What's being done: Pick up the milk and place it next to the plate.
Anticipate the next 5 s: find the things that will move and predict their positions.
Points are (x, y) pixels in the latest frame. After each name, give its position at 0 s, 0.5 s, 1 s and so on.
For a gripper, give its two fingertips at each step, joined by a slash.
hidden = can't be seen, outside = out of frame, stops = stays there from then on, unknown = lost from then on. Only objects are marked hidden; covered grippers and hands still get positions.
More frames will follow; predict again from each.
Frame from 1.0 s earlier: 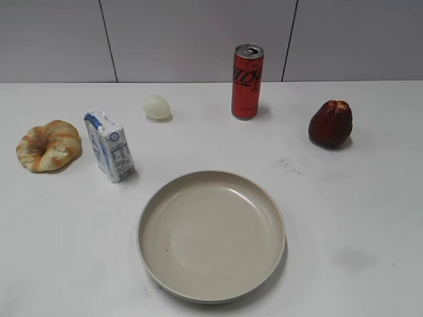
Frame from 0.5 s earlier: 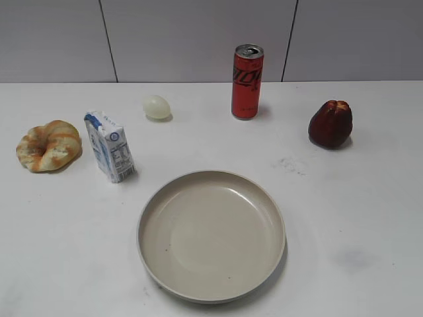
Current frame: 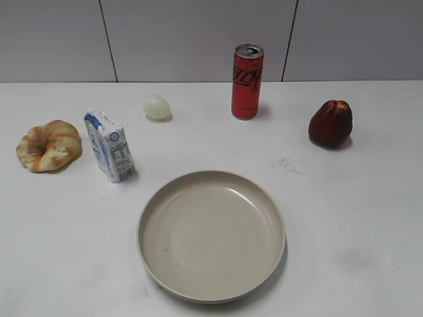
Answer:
blue and white milk carton: (110, 147) (110, 147) (110, 147) (110, 146) (112, 145) (148, 123) (228, 75) (322, 41) (344, 137) (315, 174) (303, 188)
robot's right gripper: outside (329, 132)/(365, 116) (148, 116)/(181, 95) (92, 121)/(126, 104) (93, 141)/(121, 128) (96, 143)/(111, 135) (131, 80)/(146, 73) (303, 36)/(321, 28) (332, 135)/(353, 133) (299, 170)/(318, 171) (288, 175)/(309, 173)

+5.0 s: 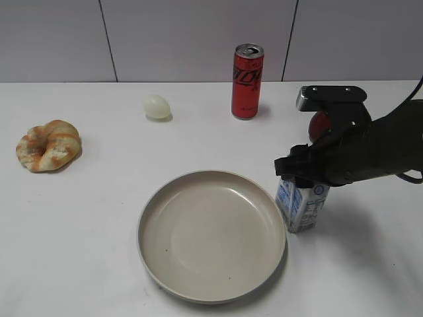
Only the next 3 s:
robot's right gripper: (287, 174)/(309, 173) (280, 162)/(318, 159) (383, 158)/outside outside outside outside outside

